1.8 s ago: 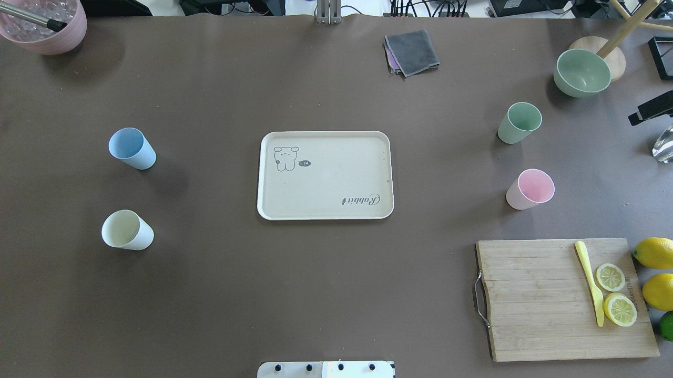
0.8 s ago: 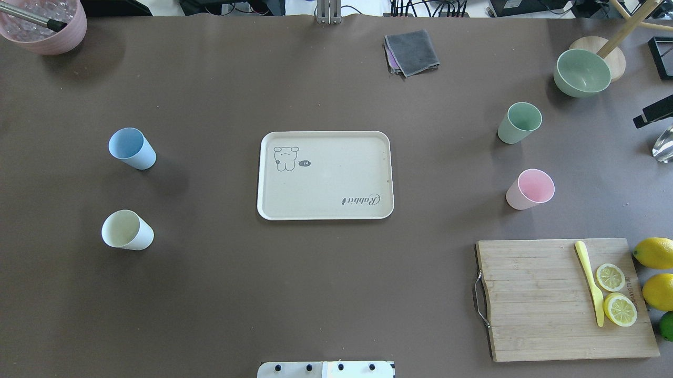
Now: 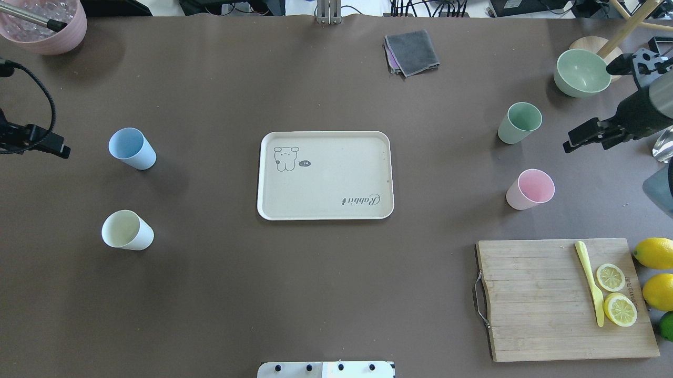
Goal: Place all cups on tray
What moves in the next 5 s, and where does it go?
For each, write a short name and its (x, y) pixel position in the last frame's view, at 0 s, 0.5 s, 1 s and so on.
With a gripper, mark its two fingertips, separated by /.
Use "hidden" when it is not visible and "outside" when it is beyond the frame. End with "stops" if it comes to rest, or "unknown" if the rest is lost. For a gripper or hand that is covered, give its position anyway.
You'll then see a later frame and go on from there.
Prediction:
pink cup: (530, 189) (530, 189) (524, 187) (518, 185) (495, 176) (441, 156) (393, 164) (379, 173) stops
cream cup: (127, 230) (127, 230) (127, 230) (127, 230) (128, 229) (128, 227) (170, 211) (236, 174) (263, 172) (271, 180) (273, 184)
robot's left gripper: (29, 148)/(70, 153) (67, 171)/(108, 174) (87, 194)/(128, 196) (88, 215)/(128, 219) (92, 220)/(121, 223) (112, 222)/(115, 222) (153, 207)/(154, 207) (218, 171)/(219, 171) (248, 169)/(249, 169) (259, 176)/(263, 176) (240, 167)/(274, 164)
robot's right gripper: (567, 148)/(604, 144) (537, 177)/(571, 173) (540, 184)/(566, 180) (543, 184)/(544, 184) (518, 169)/(519, 169) (460, 153)/(461, 153) (409, 162)/(410, 162) (395, 168)/(399, 168) (421, 126)/(454, 128) (512, 85)/(550, 84) (529, 105)/(565, 101)

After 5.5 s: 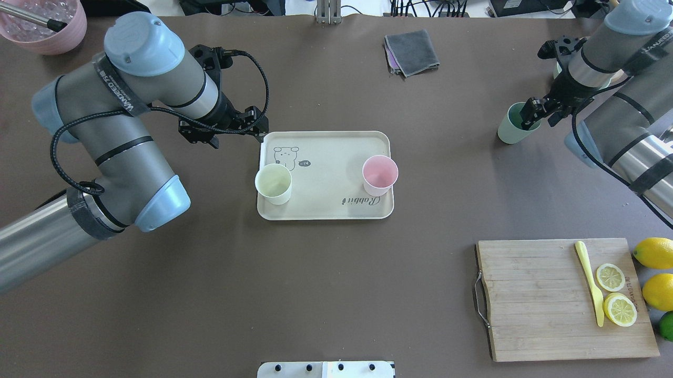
green cup: (519, 123) (512, 119) (459, 114) (410, 130) (379, 145) stops
blue cup: hidden (133, 148) (133, 148) (133, 148) (134, 149) (153, 151) (212, 145) (271, 139) (282, 144) stops
robot's left gripper: (221, 144)/(261, 139) (159, 109)/(200, 111) (88, 109)/(128, 116) (83, 126)/(119, 134) (102, 141)/(130, 146) (132, 152)/(133, 152) (182, 133)/(183, 133) (258, 138)/(259, 138) (262, 136)/(279, 137) (173, 110)/(211, 115) (31, 98)/(69, 112)
robot's right gripper: (524, 126)/(554, 121) (527, 119)/(529, 119) (478, 111)/(479, 111) (410, 132)/(411, 132) (392, 146)/(393, 145) (389, 117)/(421, 118) (434, 97)/(470, 98) (484, 101)/(519, 100) (494, 103)/(530, 102) (538, 92)/(575, 91) (610, 92)/(648, 88)

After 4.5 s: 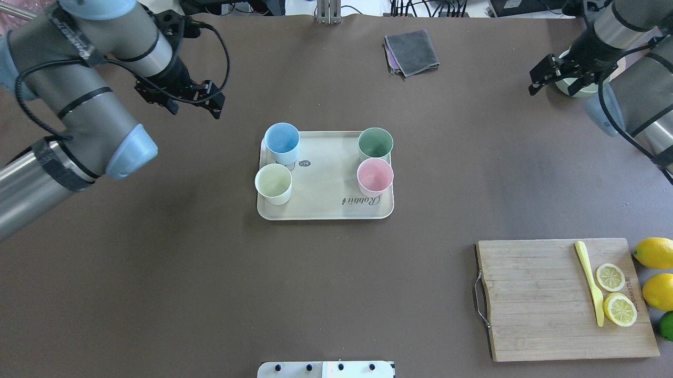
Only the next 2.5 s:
robot's left gripper: (180, 111)/(218, 115) (39, 97)/(77, 111) outside outside stops
robot's right gripper: (534, 92)/(571, 91) (606, 91)/(644, 87) (664, 105)/outside outside stops

